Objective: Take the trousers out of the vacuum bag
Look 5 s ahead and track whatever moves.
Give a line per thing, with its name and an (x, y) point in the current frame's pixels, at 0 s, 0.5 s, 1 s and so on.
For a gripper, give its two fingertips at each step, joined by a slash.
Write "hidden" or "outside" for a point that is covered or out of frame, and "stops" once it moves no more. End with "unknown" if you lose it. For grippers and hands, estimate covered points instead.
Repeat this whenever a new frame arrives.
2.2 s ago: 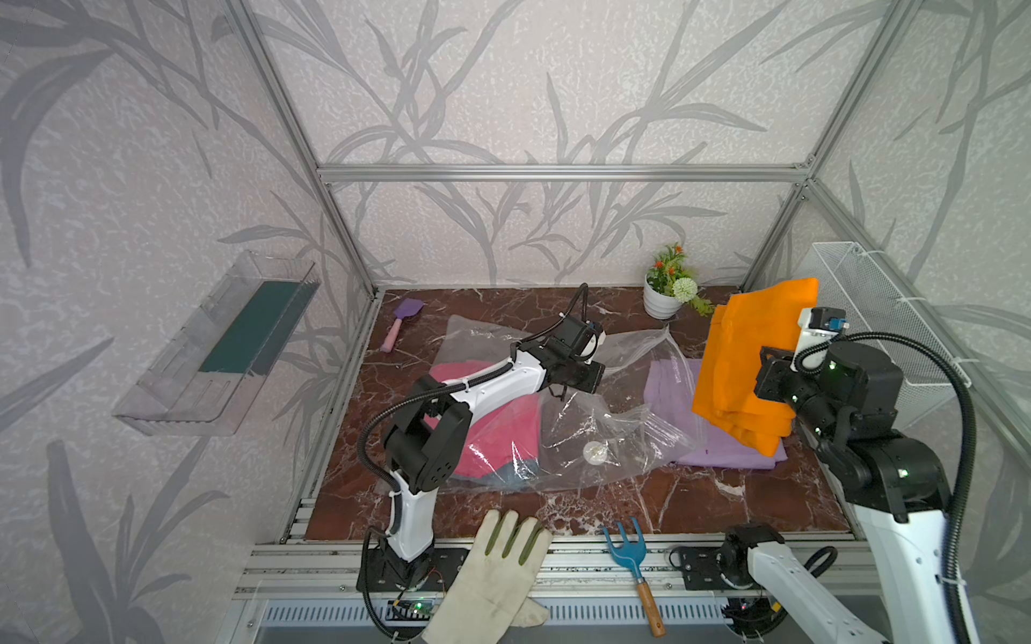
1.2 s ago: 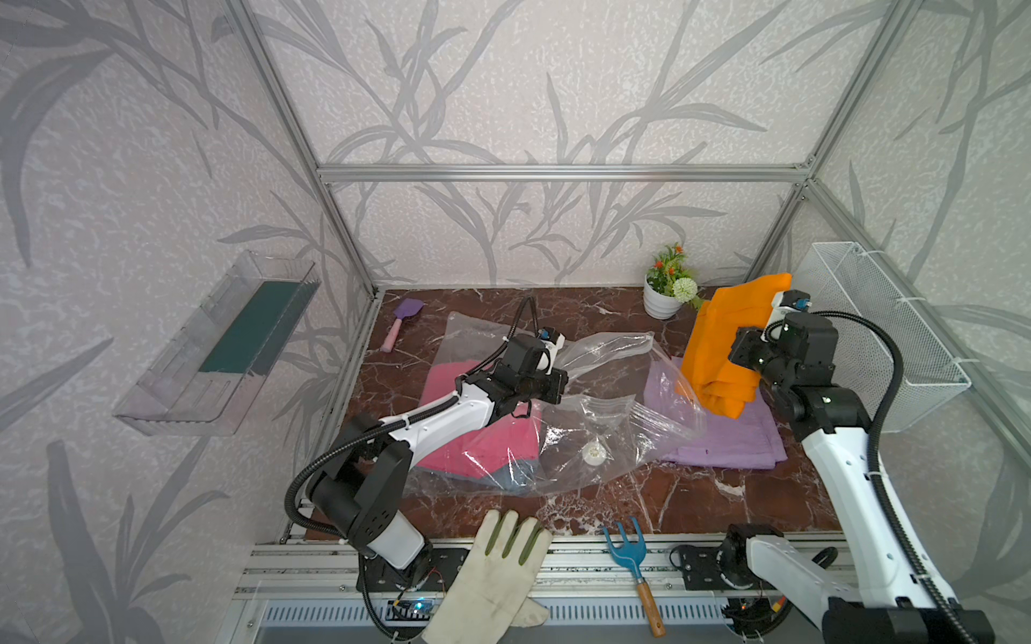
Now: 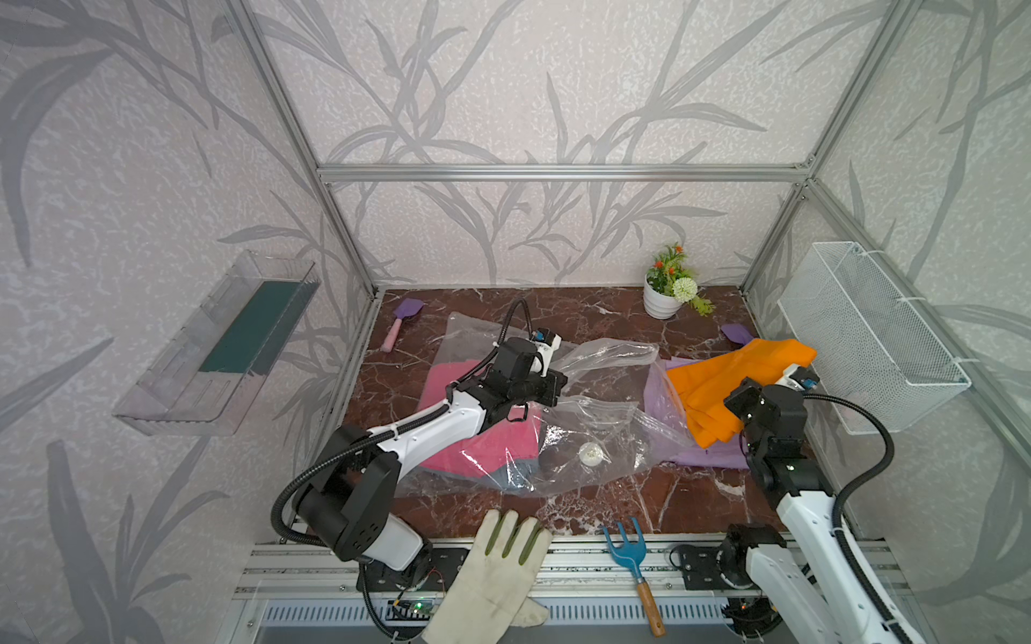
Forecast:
orange folded trousers: (736, 386) (739, 402) (744, 407) (743, 388) (742, 368) (736, 348) (731, 360) (730, 394) (727, 419) stops
purple folded trousers: (712, 415) (709, 419) (709, 427) (711, 431) (713, 435) (714, 436) (714, 436) (712, 440) (708, 448) stops
robot's left gripper: (566, 380)/(567, 380) (574, 356)/(575, 356) (569, 342)/(570, 342) (559, 332)/(560, 332) (551, 331)/(552, 331) stops
robot's right gripper: (744, 380)/(749, 384) (749, 401)/(754, 406) (760, 404)/(766, 410) (768, 398)/(774, 403) (746, 358)/(751, 363) (736, 333)/(741, 338) (731, 338)/(735, 343) (742, 390)/(746, 395) (732, 425)/(742, 440) (743, 431)/(767, 467) (722, 430)/(743, 456)

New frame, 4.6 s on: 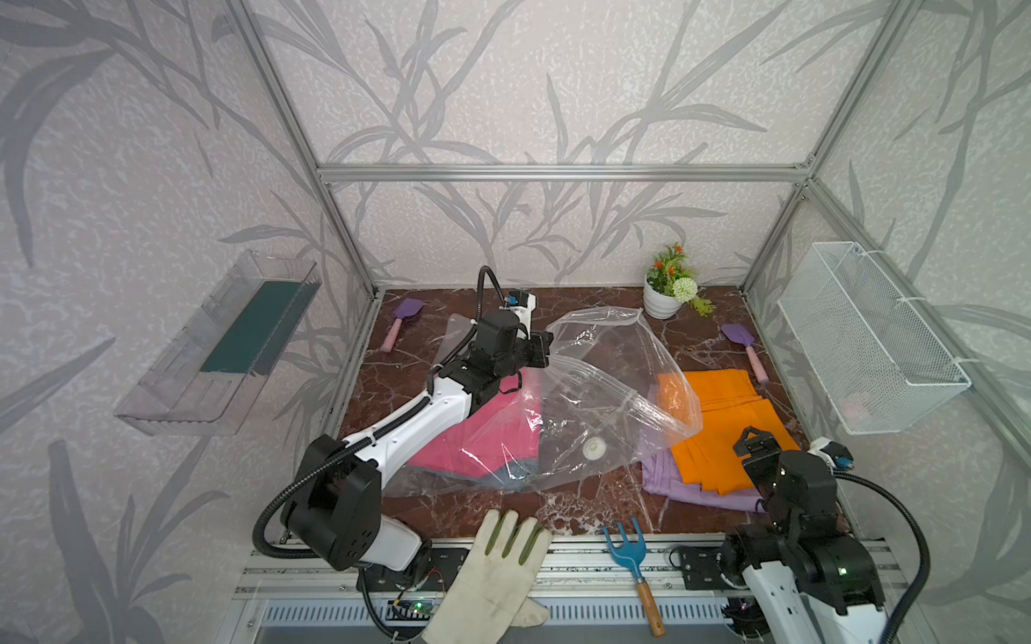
orange folded trousers: (725, 428) (723, 420) (722, 412) (720, 404) stops
purple folded trousers: (707, 452) (704, 442) (702, 431) (699, 420) stops
robot's left gripper: (550, 335)/(551, 335) (549, 335)/(550, 335) (548, 334)/(549, 334) (548, 334)/(549, 334) (549, 335)/(550, 335) (573, 341)/(574, 341) (608, 359)/(609, 359) (621, 369)/(622, 370) (628, 377)/(629, 377) stops
robot's right gripper: (747, 430)/(771, 466) (714, 438)/(732, 461) (700, 426)/(712, 443) (689, 405)/(700, 421) (702, 388)/(716, 404) (695, 372)/(711, 380) (630, 389)/(643, 393) (595, 393)/(605, 399) (562, 397)/(572, 403) (539, 407)/(549, 413) (530, 408)/(539, 413)

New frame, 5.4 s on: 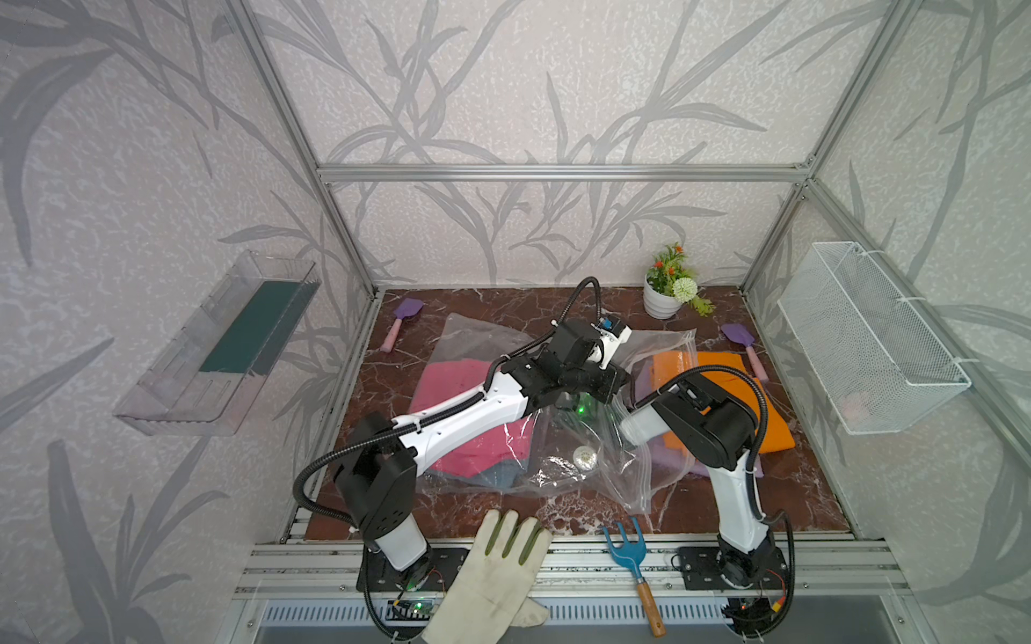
pink folded trousers: (470, 417) (485, 417) (504, 415) (528, 415) stops
blue folded trousers: (474, 433) (485, 433) (504, 433) (527, 435) stops
robot's right gripper: (525, 413)/(526, 414) (540, 411)/(541, 412) (560, 410)/(561, 411) (585, 410)/(586, 410) (597, 411)/(602, 414) (591, 406)/(602, 412) (583, 412)/(594, 418) (577, 405)/(587, 410) (577, 404)/(587, 408) (567, 407)/(577, 411) (565, 406)/(567, 407)

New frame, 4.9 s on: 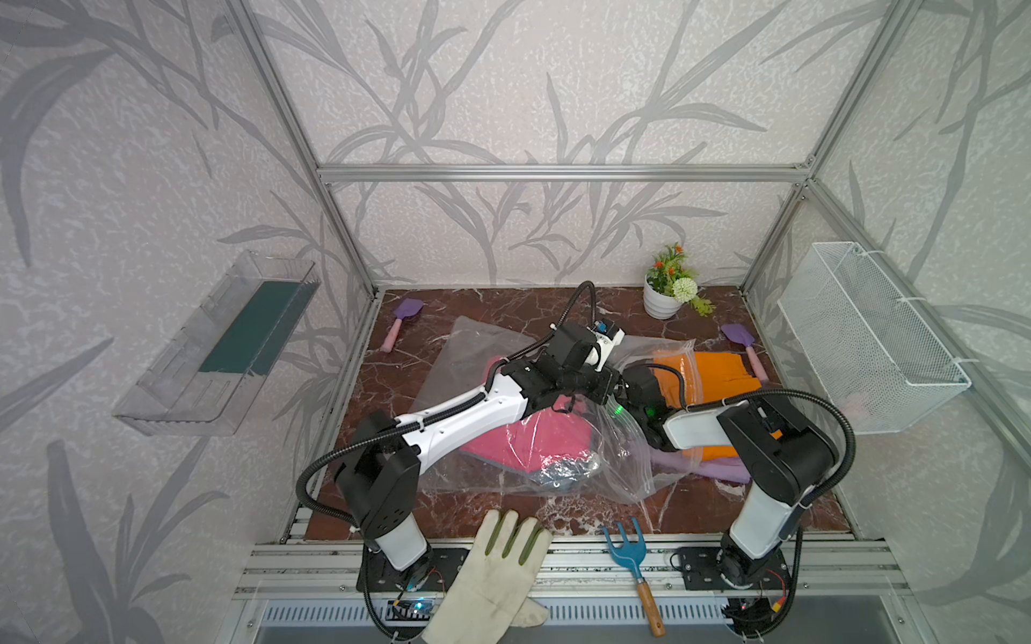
pink folded trousers: (530, 415) (532, 415) (554, 420) (585, 419) (620, 414) (665, 409) (709, 401) (789, 401) (765, 408) (760, 401) (741, 386)
blue folded trousers: (532, 435) (532, 435) (549, 438) (564, 440) (564, 440) (564, 440) (565, 440) (567, 440) (562, 438) (545, 434) (532, 433)
clear plastic vacuum bag: (551, 411) (551, 411) (567, 412) (575, 412) (577, 412) (578, 412) (582, 414) (585, 415) (574, 417) (550, 418) (532, 421)
robot's left gripper: (621, 379)/(622, 380) (622, 379)/(623, 379) (621, 374)/(622, 374) (619, 372)/(620, 373) (617, 371)/(618, 372) (615, 375)/(616, 375) (614, 383)/(615, 383) (619, 395)/(620, 395) (601, 391)/(602, 391) (577, 387)/(578, 387) (558, 388)/(559, 388)
robot's right gripper: (564, 406)/(569, 409) (569, 402)/(572, 403) (595, 404)/(599, 406) (620, 405)/(624, 406) (647, 399)/(651, 400) (682, 391)/(688, 392) (735, 381)/(742, 381) (796, 384)/(804, 385) (768, 387)/(777, 388) (771, 380)/(779, 381) (751, 366)/(759, 367)

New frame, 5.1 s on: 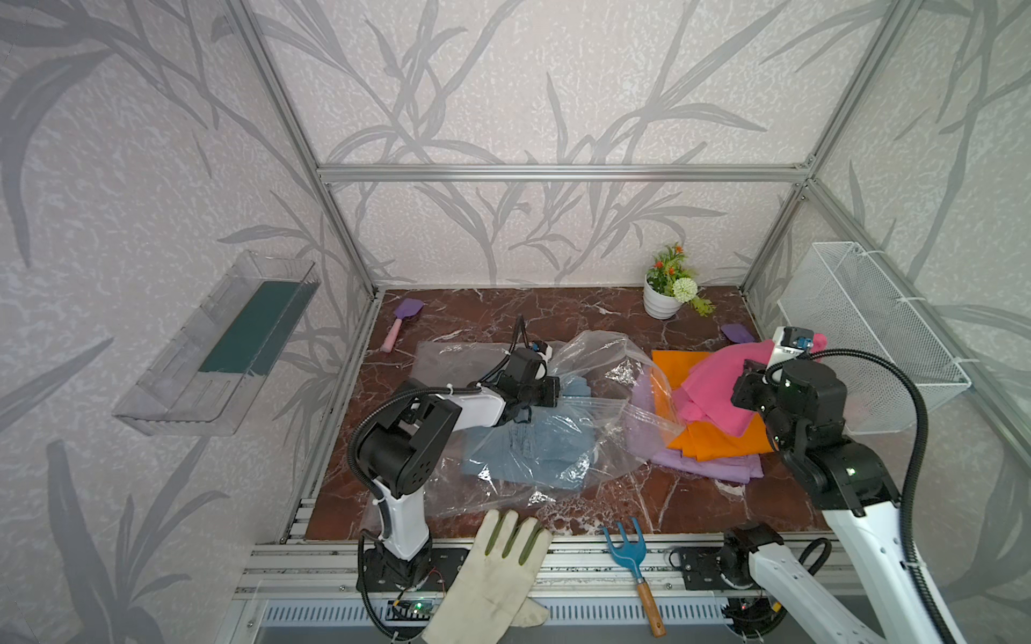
pink folded trousers: (736, 383) (718, 363) (711, 346) (714, 373) (716, 396) (721, 405) stops
robot's left gripper: (556, 389)/(557, 389) (551, 389)/(552, 389) (551, 390)/(552, 390) (551, 389)/(552, 389) (553, 388)/(554, 388) (555, 386)/(555, 386) (556, 384)/(557, 384) (556, 380)/(557, 381) (553, 358)/(554, 358) (547, 354)/(548, 354) (555, 358)/(556, 358)
robot's right gripper: (748, 362)/(756, 364) (734, 339)/(741, 341) (740, 312)/(746, 316) (732, 367)/(737, 370) (733, 404)/(737, 409) (714, 416)/(739, 447) (725, 408)/(753, 442) (696, 405)/(716, 433) (677, 400)/(696, 424) (671, 404)/(687, 422) (643, 409)/(660, 418)

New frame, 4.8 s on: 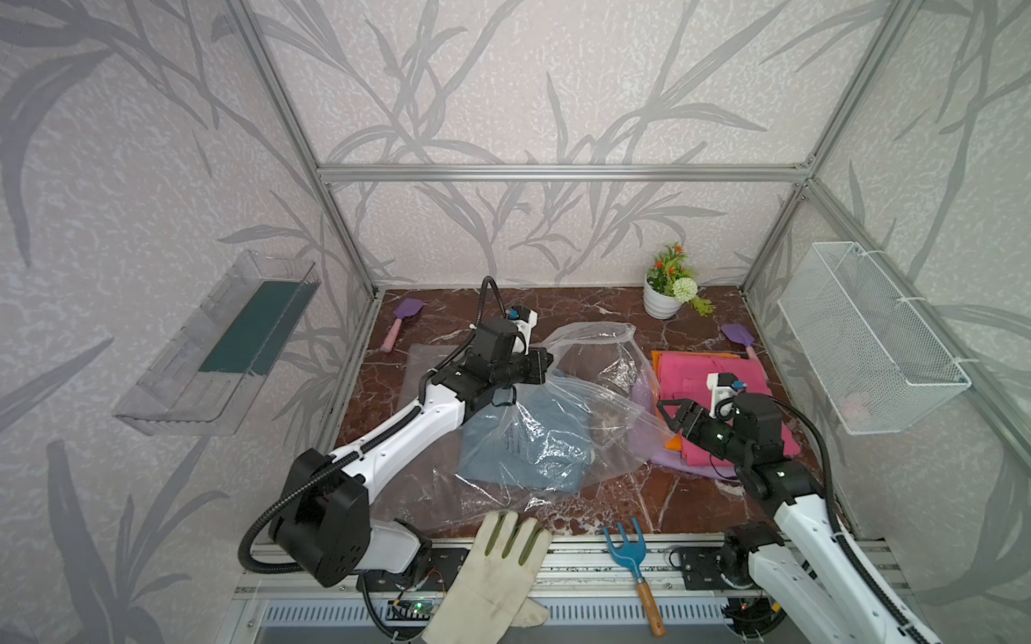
robot's left gripper: (551, 358)/(552, 358) (556, 360)/(557, 360) (557, 362)/(558, 362) (557, 362)/(558, 362) (558, 364)/(559, 364) (558, 364)/(559, 364) (560, 363)/(561, 363) (591, 363)/(592, 363) (595, 368)/(596, 368) stops
robot's right gripper: (658, 404)/(676, 416) (636, 407)/(652, 413) (639, 416)/(653, 420) (628, 418)/(637, 419) (604, 417)/(605, 417) (562, 414)/(563, 414) (613, 396)/(628, 389) (610, 393)/(631, 393) (606, 386)/(621, 392) (592, 388)/(606, 396) (571, 408)/(588, 416)

